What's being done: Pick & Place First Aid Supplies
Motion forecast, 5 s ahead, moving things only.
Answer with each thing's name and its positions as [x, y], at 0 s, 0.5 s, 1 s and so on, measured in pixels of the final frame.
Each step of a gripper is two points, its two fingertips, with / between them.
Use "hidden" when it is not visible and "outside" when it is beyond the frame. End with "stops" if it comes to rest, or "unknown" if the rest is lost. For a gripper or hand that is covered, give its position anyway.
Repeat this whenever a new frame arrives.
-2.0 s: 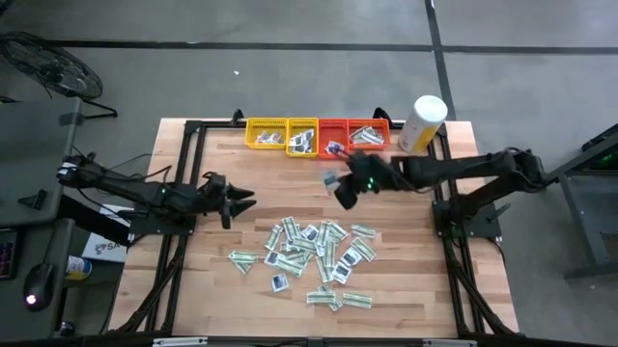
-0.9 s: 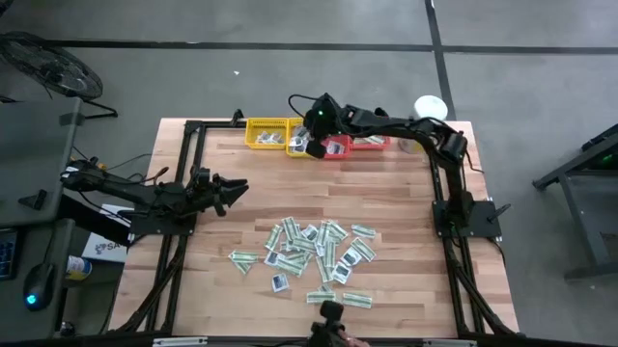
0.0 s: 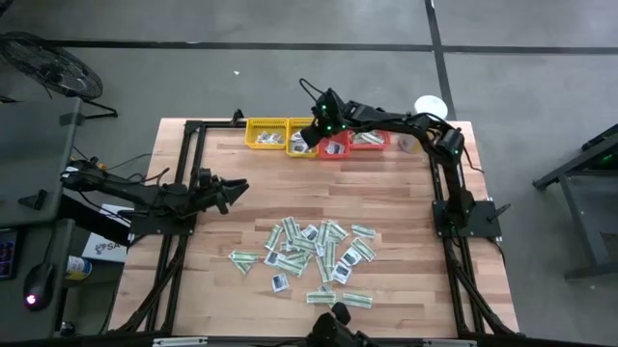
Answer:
robot's left gripper: [247, 181]/[249, 186] [249, 186]/[250, 191] [251, 192]/[251, 197] [251, 195]/[252, 201] stops
robot's right gripper: [306, 135]/[309, 133] [320, 143]/[326, 138] [359, 181]/[366, 175] [370, 211]/[378, 209] [372, 229]/[381, 228] [372, 235]/[381, 235] [368, 240]/[376, 240] [367, 236]/[376, 236] [366, 228]/[374, 229] [371, 227]/[371, 227] [365, 220]/[365, 220]

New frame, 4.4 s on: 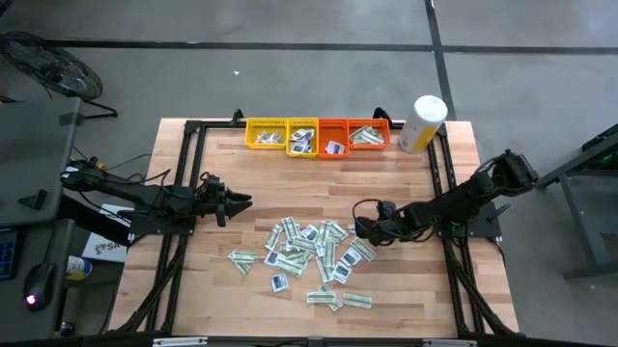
green-and-white wrapped bandage: [360, 229] hidden hidden hidden [366, 127] [365, 129] [364, 131] stops
robot's right gripper: [370, 227]/[372, 228] [367, 223]/[367, 223] [367, 204]/[367, 204] [371, 165]/[371, 165] [375, 133]/[375, 133] [367, 130]/[367, 130] [366, 130]/[370, 130] [348, 145]/[353, 144] [342, 200]/[344, 198] [368, 253]/[367, 247] [378, 264]/[374, 257]

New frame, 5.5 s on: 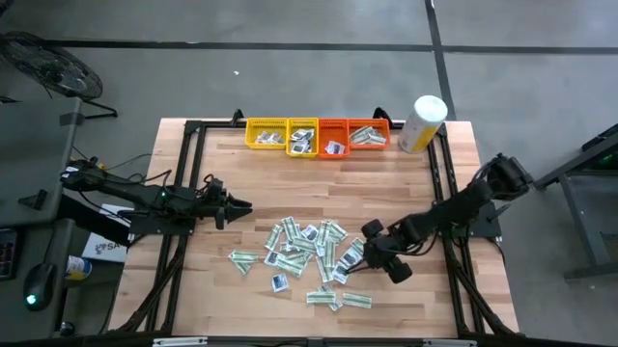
green-and-white wrapped bandage: [363, 249] [363, 250] [364, 250] [356, 223] hidden hidden [361, 131] stops
robot's left gripper: [252, 206]/[252, 211] [252, 206]/[252, 210] [252, 206]/[252, 211] [252, 206]/[252, 211] [252, 202]/[252, 207] [250, 196]/[252, 200] [249, 192]/[251, 195] [249, 190]/[251, 193] [248, 190]/[251, 193] [249, 191]/[251, 194] [250, 197]/[252, 201]
robot's right gripper: [377, 265]/[370, 253] [376, 261]/[372, 254] [372, 255]/[371, 255] [361, 226]/[361, 226] [357, 185]/[357, 185] [364, 154]/[364, 154] [367, 133]/[367, 133] [368, 133]/[368, 132] [371, 136]/[371, 132] [370, 140]/[372, 130] [351, 181]/[356, 176]

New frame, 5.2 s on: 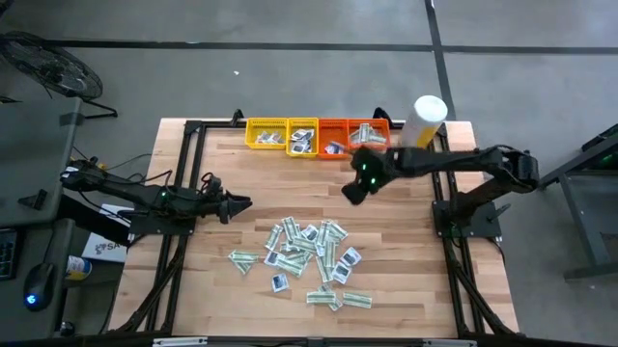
green-and-white wrapped bandage: [332, 233] [332, 233] [332, 233] [332, 233] [332, 233] [332, 233] [331, 232] [336, 216] [346, 191] [358, 164] [370, 137]
robot's right gripper: [348, 196]/[354, 192] [341, 224]/[350, 221] [336, 240]/[346, 239] [329, 245]/[339, 244] [332, 241]/[338, 240] [333, 241]/[337, 240] [334, 240]/[335, 240] [335, 232]/[335, 232] [349, 206]/[349, 206] [365, 169]/[365, 169] [377, 138]/[377, 138]

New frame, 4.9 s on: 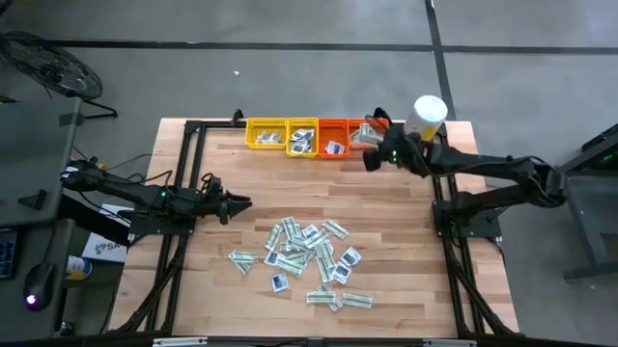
robot's right gripper: [377, 142]/[377, 142] [373, 133]/[373, 133] [369, 134]/[371, 133] [368, 128]/[375, 126] [368, 120]/[374, 117] [355, 146]/[360, 141] [355, 187]/[359, 181] [360, 227]/[364, 220] [345, 248]/[345, 239] [347, 245]/[343, 234] [345, 237]/[341, 226]

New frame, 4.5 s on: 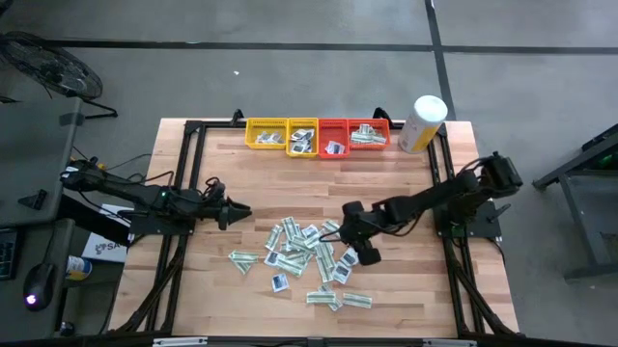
green-and-white wrapped bandage: [335, 228] [335, 228] [334, 228] hidden hidden hidden [371, 131] stops
robot's left gripper: [250, 209]/[251, 213] [249, 209]/[251, 213] [249, 208]/[251, 212] [249, 208]/[251, 212] [249, 208]/[251, 212] [249, 205]/[252, 209] [247, 194]/[250, 195] [245, 188]/[248, 189] [244, 187]/[248, 188] [245, 188]/[248, 189] [247, 194]/[250, 195]
robot's right gripper: [347, 245]/[343, 234] [345, 237]/[341, 226] [346, 240]/[343, 232] [347, 235]/[347, 235] [345, 205]/[346, 205] [351, 169]/[351, 169] [365, 139]/[365, 139] [370, 139]/[370, 139] [363, 138]/[369, 135] [355, 140]/[362, 135] [355, 185]/[358, 177]

